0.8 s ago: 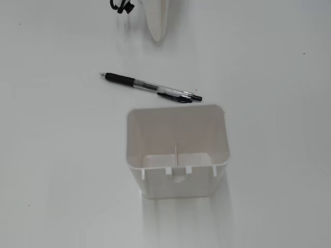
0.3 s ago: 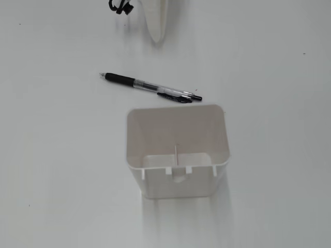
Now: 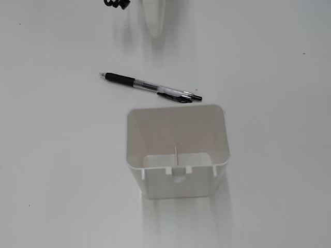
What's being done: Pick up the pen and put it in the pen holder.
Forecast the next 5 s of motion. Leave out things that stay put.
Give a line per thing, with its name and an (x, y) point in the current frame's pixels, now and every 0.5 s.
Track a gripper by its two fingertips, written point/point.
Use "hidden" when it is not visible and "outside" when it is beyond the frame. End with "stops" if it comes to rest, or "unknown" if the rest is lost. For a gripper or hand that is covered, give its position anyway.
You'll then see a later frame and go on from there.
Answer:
black and clear pen: (152, 87) (152, 87) (152, 87) (152, 87) (152, 87) (152, 84) (154, 77) (155, 63) (127, 12) (158, 35) (220, 94)
white robot gripper: (154, 37)/(158, 36) (140, 31)/(144, 24) (160, 86)/(161, 71) (155, 94)/(157, 76) (152, 94)/(154, 80) (153, 89)/(155, 80) (156, 83)/(157, 74) (154, 66)/(158, 59) outside (152, 37)/(165, 28) (207, 98)/(222, 90)

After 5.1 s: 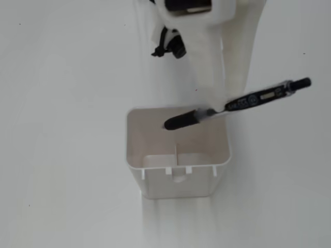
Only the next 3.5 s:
black and clear pen: (233, 105) (230, 125) (190, 158) stops
white robot gripper: (218, 111)/(233, 102) (217, 130)/(231, 122) (203, 135)/(224, 118) outside outside (158, 24)/(160, 22) (160, 44)/(163, 41) (162, 43)/(165, 41)

